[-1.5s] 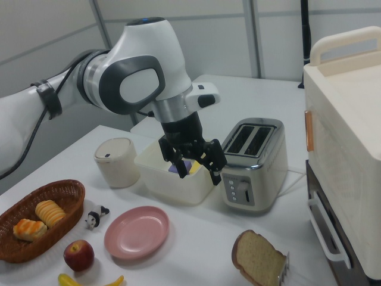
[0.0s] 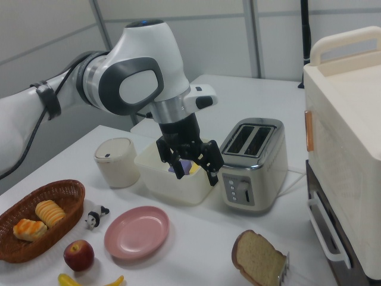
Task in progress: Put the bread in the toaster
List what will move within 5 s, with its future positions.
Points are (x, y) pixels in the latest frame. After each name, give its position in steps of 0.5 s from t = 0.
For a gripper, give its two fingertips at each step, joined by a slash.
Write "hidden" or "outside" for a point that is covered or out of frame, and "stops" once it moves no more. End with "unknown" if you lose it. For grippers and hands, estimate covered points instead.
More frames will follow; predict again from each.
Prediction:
slice of bread: (259, 260) (259, 260) (259, 260) (259, 260) (259, 260) (260, 261) (261, 256) (261, 235) (261, 198) (261, 160) (258, 146)
gripper: (214, 183)/(183, 177) (222, 193)/(191, 186) (237, 218)/(206, 209) (247, 229)/(216, 220) (257, 249)/(227, 243) (252, 254)/(235, 251) (246, 253)/(241, 252) (249, 233)/(245, 233) (251, 210)/(246, 210) (246, 163)/(241, 161) (243, 124)/(239, 122)

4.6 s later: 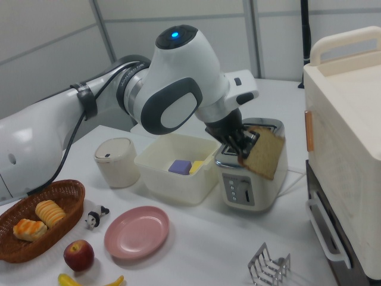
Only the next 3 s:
slice of bread: (261, 153) (257, 145) (253, 137) (252, 135) (256, 139) (260, 144) (260, 144)
gripper: (247, 155)/(242, 153) (241, 122)/(236, 120) (235, 138)/(231, 136) (237, 143)/(231, 140) (245, 145)/(227, 137) (249, 144)/(226, 136) (234, 165)/(202, 159)

